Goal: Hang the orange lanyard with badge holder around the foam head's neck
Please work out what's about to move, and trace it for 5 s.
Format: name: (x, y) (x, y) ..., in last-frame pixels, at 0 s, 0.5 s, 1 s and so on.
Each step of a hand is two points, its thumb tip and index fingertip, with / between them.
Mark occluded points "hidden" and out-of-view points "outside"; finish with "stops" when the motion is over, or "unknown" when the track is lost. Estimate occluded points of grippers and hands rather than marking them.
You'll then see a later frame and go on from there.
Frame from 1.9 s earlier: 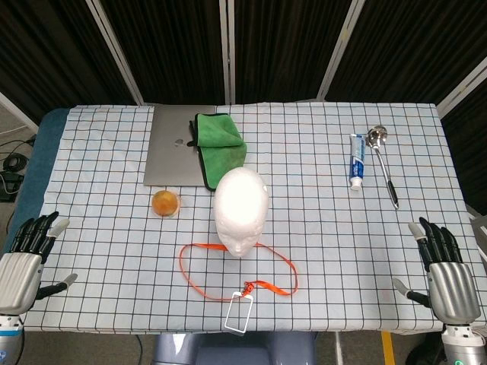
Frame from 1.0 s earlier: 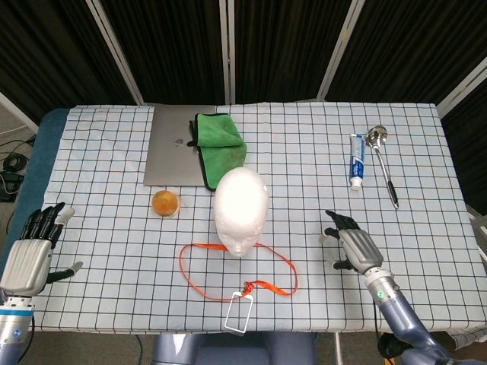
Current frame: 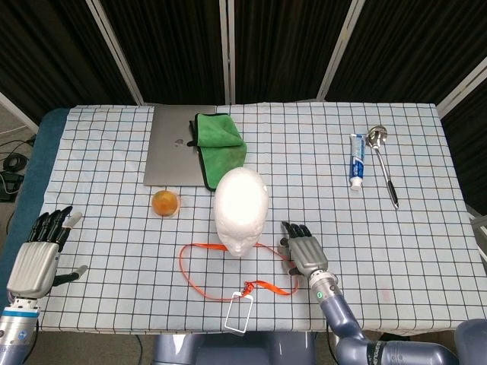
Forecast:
left robot hand: (86, 267)/(81, 214) (86, 267)/(81, 214) (97, 266)/(95, 215) (143, 257)/(150, 218) (175, 252)/(181, 230) (196, 250)/(201, 240) (198, 253)/(203, 246) (197, 252)/(201, 249) (193, 251)/(196, 250) (185, 255)/(188, 253) (177, 238)/(180, 235)
right robot hand: (285, 262)/(280, 253) (281, 263)/(277, 257) (283, 263)/(281, 259) (292, 262)/(291, 258) (297, 263)/(295, 259) (301, 263)/(298, 260) (302, 263)/(300, 260) (300, 267)/(297, 263) (299, 273)/(295, 269) (301, 278)/(297, 275) (295, 258)/(292, 254)

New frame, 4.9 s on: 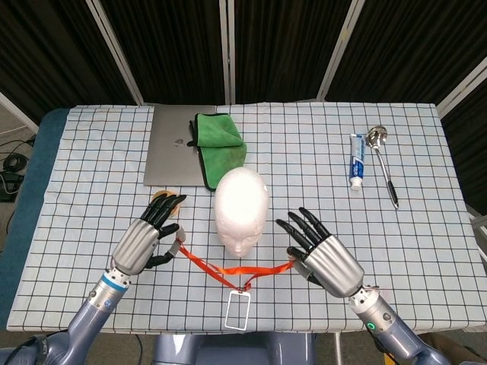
orange lanyard with badge holder: (237, 284) (237, 251) (237, 234) (236, 218) (237, 210) (242, 230) stops
left robot hand: (179, 242)/(181, 240) (172, 221)/(175, 217) (173, 200)/(178, 196) (175, 183)/(179, 179) (177, 176)/(181, 141) (183, 188)/(179, 133) (141, 202)/(138, 145) (106, 240)/(101, 183) (97, 252)/(92, 196) stops
right robot hand: (294, 264)/(291, 260) (298, 233)/(296, 228) (296, 206)/(296, 201) (294, 179)/(293, 175) (299, 166)/(298, 160) (306, 174)/(319, 121) (357, 191)/(349, 153) (357, 253)/(333, 222) (297, 282)/(271, 263) (252, 288)/(227, 278) (246, 290)/(221, 281)

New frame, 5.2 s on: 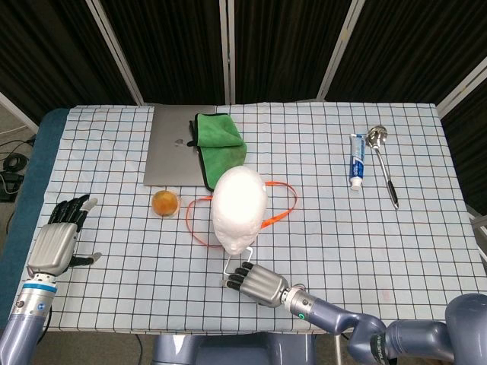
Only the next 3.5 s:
orange lanyard with badge holder: (242, 230) (242, 232) (243, 233) (243, 235) (246, 241) (252, 250) stops
right robot hand: (248, 292)/(223, 283) (256, 297)/(231, 291) (259, 294)/(236, 285) (257, 289)/(238, 279) (263, 302)/(245, 295) (278, 315)/(257, 308) (290, 311)/(265, 301) (317, 291)/(289, 275)

